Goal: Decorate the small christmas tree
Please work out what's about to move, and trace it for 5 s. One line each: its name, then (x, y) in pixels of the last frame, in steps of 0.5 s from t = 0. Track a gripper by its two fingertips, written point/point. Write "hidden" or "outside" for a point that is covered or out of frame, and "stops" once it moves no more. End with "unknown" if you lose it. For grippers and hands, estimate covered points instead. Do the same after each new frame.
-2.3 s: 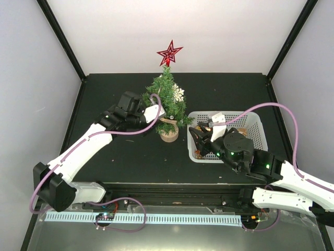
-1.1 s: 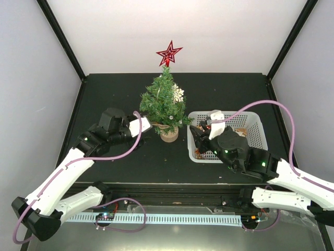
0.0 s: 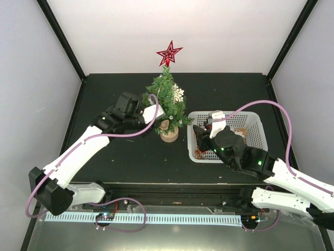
burlap bow: (162, 125) (162, 125) hidden hidden hidden hidden hidden hidden (131, 156) stops
left gripper: (160, 122)/(160, 124) (159, 123)/(159, 125) (160, 123)/(159, 125) (162, 124)/(161, 127) (164, 125)/(163, 128) (163, 125)/(162, 128) (155, 128)/(153, 134) (140, 137)/(136, 143) (129, 143)/(125, 150) (128, 145)/(124, 151) (126, 146)/(122, 152)

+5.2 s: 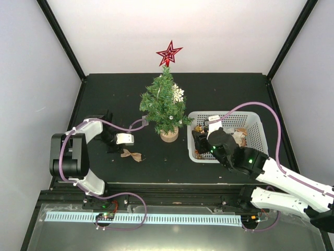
burlap bow: (131, 156) (133, 157) (134, 148) (143, 129) (160, 125) (169, 125) (171, 125) (170, 124) stops
left gripper: (126, 147)/(122, 152) (126, 150)/(124, 153) (127, 143)/(125, 145) (135, 124)/(134, 126) (152, 121)/(151, 123) (163, 122)/(162, 124) (166, 122)/(165, 124) (166, 123)/(166, 125) (165, 123)/(164, 126) (155, 123)/(153, 131) (141, 125)/(139, 136)

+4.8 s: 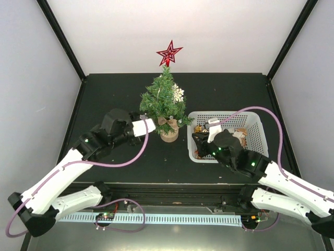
small gold bell: hidden (198, 129) (198, 129) (198, 129) (198, 129) (197, 130) (205, 116) (195, 109) (181, 106) (176, 101) (180, 109)
left gripper: (148, 123)/(146, 135) (130, 129)/(129, 136) (128, 132)/(129, 135) (131, 133)/(132, 136) (131, 133)/(132, 136) (132, 133)/(133, 136) stops
right gripper: (193, 134)/(201, 131) (200, 129)/(204, 127) (201, 128)/(204, 128) (197, 128)/(200, 129) (197, 128)/(199, 130) (200, 126)/(201, 128) (207, 114)/(209, 116) (196, 111)/(198, 113) (183, 108)/(184, 110) (178, 103)/(179, 105) (182, 110)/(183, 113)

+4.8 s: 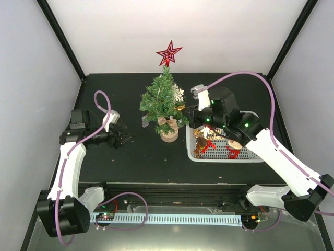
small gold bell: (181, 108) (180, 111) (180, 114) (179, 117) stops
right gripper: (182, 110)/(183, 111) (182, 113)/(183, 115) (181, 116)/(182, 118) (180, 119)/(181, 121) (179, 118)/(180, 120) (178, 118)/(179, 120) (178, 117)/(178, 121) (182, 116)/(180, 121) (190, 117)/(188, 122) (201, 121)/(199, 127) (211, 125)/(211, 132)

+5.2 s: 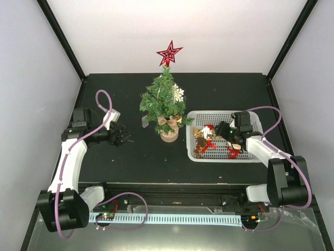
gold Merry Christmas sign: (214, 135) (212, 135) (209, 135) (206, 134) (208, 131) (206, 126) (187, 121) (168, 115) (152, 101) (150, 100) (153, 91)
right gripper: (217, 127)/(216, 134) (214, 128)/(214, 133) (212, 128)/(213, 132) (211, 129)/(212, 131) (215, 127)/(216, 129) (216, 123)/(216, 125) (198, 116)/(199, 119) (179, 109)/(179, 112) (159, 98)/(159, 100) (157, 102)/(159, 102) (160, 96)/(162, 97)

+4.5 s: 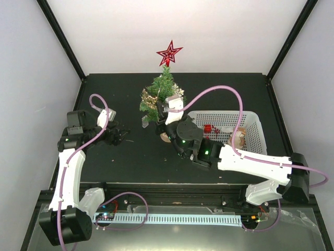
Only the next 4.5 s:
gold Merry Christmas sign: (150, 100) (153, 91) (155, 93) (156, 95) (157, 97) (159, 98) stops
left gripper: (130, 130)/(129, 132) (130, 131)/(129, 133) (130, 130)/(129, 133) (130, 130)/(129, 133) (130, 130)/(129, 133) (130, 130)/(129, 133) (130, 130)/(129, 133) (129, 130)/(128, 133) (126, 133)/(125, 135) (123, 141)/(121, 145)
right gripper: (157, 102)/(159, 102) (160, 96)/(162, 97) (161, 98)/(163, 98) (162, 100)/(164, 100) (163, 103)/(165, 102) (163, 103)/(167, 103) (165, 100)/(171, 101) (188, 99)/(190, 109) (213, 110)/(212, 127) (223, 133)/(225, 150)

